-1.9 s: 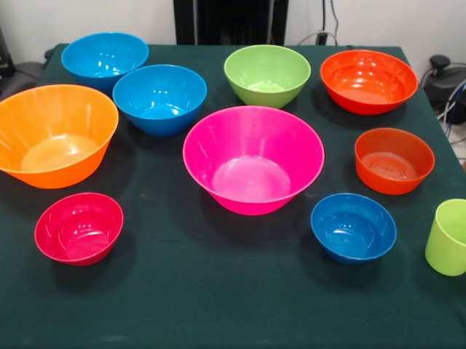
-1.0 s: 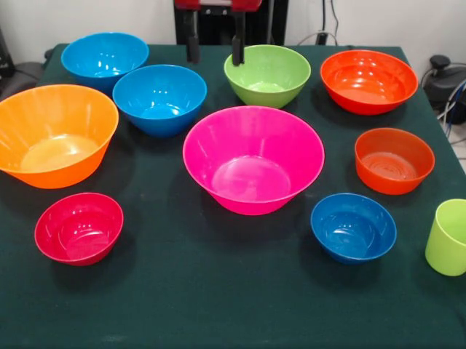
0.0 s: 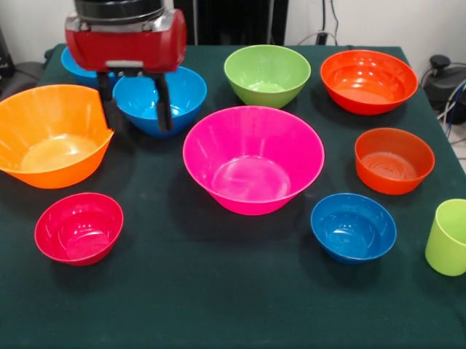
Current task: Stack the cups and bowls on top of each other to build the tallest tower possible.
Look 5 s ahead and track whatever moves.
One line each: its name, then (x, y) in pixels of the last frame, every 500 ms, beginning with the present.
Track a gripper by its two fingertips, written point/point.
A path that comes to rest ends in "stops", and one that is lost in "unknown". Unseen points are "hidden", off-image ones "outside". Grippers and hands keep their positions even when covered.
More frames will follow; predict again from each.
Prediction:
small red bowl: (79, 229) (79, 229) (79, 229) (79, 229) (79, 229) (80, 228) (89, 220) (91, 215) (82, 215) (89, 217) (92, 217)
gripper: (162, 130)/(125, 129) (125, 176)/(88, 174) (122, 207)/(88, 205) (135, 209)/(104, 207) (132, 214)/(102, 212) (140, 216)/(111, 215) (146, 220)/(119, 219) (138, 224)/(111, 222) (132, 223)/(103, 221) (136, 220)/(103, 218) (134, 225)/(100, 223)

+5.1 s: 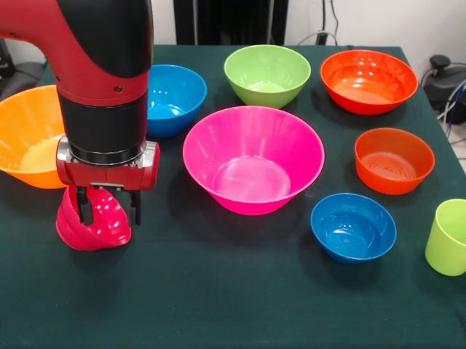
gripper: (132, 225)/(98, 222) (128, 224)/(94, 221) (116, 218)/(82, 215) (85, 200)/(49, 195) (76, 196)/(39, 190) (81, 194)/(46, 189) (93, 201)/(61, 196) (97, 208)/(66, 204) (96, 209)/(66, 205) (91, 211)/(61, 208) (69, 210)/(62, 209)

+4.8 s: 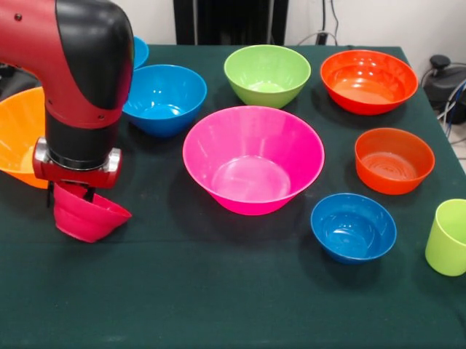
small red bowl: (89, 214) (89, 220) (100, 219) (109, 220) (123, 211) (150, 203) (170, 203) (176, 204) (179, 202) (191, 189) (205, 175)
large pink bowl: (253, 159) (253, 159) (253, 159) (253, 159) (253, 159) (253, 159) (253, 159) (255, 159) (258, 158) (271, 149) (286, 138)
gripper: (85, 211)/(60, 208) (65, 212)/(65, 212) (77, 211)/(77, 211) (89, 214)/(89, 214) (97, 204)/(97, 204) (130, 194)/(130, 194) (151, 200)/(151, 200) (157, 200)/(157, 200) (161, 199)/(161, 199) (173, 185)/(173, 185) (190, 170)/(190, 170)

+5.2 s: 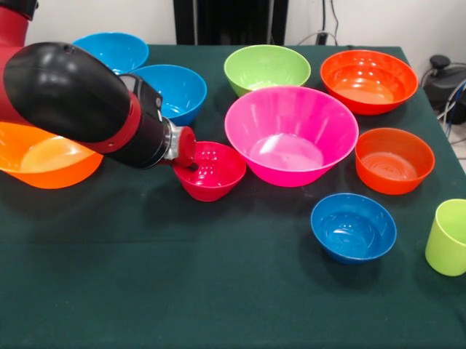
gripper: (191, 170)/(191, 170) (191, 170)/(191, 170) (207, 170)/(185, 170) (203, 164)/(181, 165) (187, 153)/(161, 154) (179, 147)/(150, 147) (156, 142)/(127, 141) (141, 126)/(110, 124) (156, 80)/(123, 77) (232, 76)/(202, 68) (241, 88)/(214, 77)

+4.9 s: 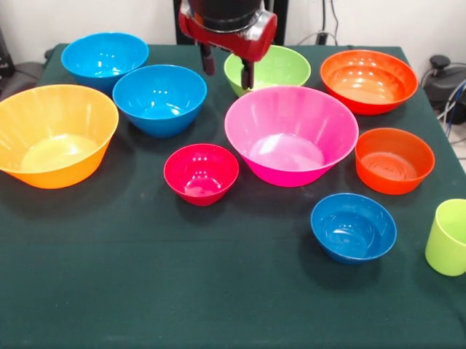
medium blue bowl: (159, 100) (159, 100) (159, 100) (159, 100) (158, 100) (166, 94) (181, 92) (181, 94) (184, 97) (183, 95) (180, 105)
gripper: (244, 87)/(217, 76) (219, 91)/(194, 79) (219, 100)/(195, 88) (211, 103)/(189, 92) (197, 99)/(175, 88) (199, 108)/(178, 96) (194, 127)/(174, 116) (203, 127)/(183, 117) (211, 129)/(190, 119) (213, 124)/(192, 114) (204, 99)/(181, 88)

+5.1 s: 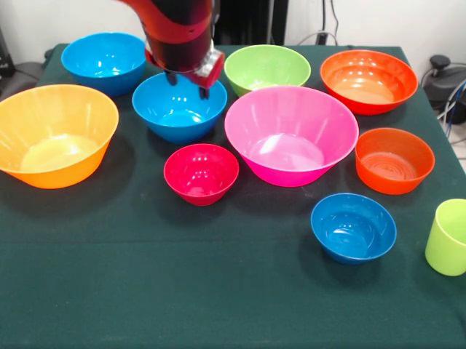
gripper: (201, 96)/(178, 86) (194, 95)/(172, 84) (199, 114)/(177, 104) (202, 123)/(181, 114) (209, 126)/(188, 117) (209, 126)/(188, 117) (204, 123)/(182, 114) (195, 113)/(172, 103) (174, 106)/(152, 96) (148, 103)/(126, 91) (148, 106)/(127, 96)

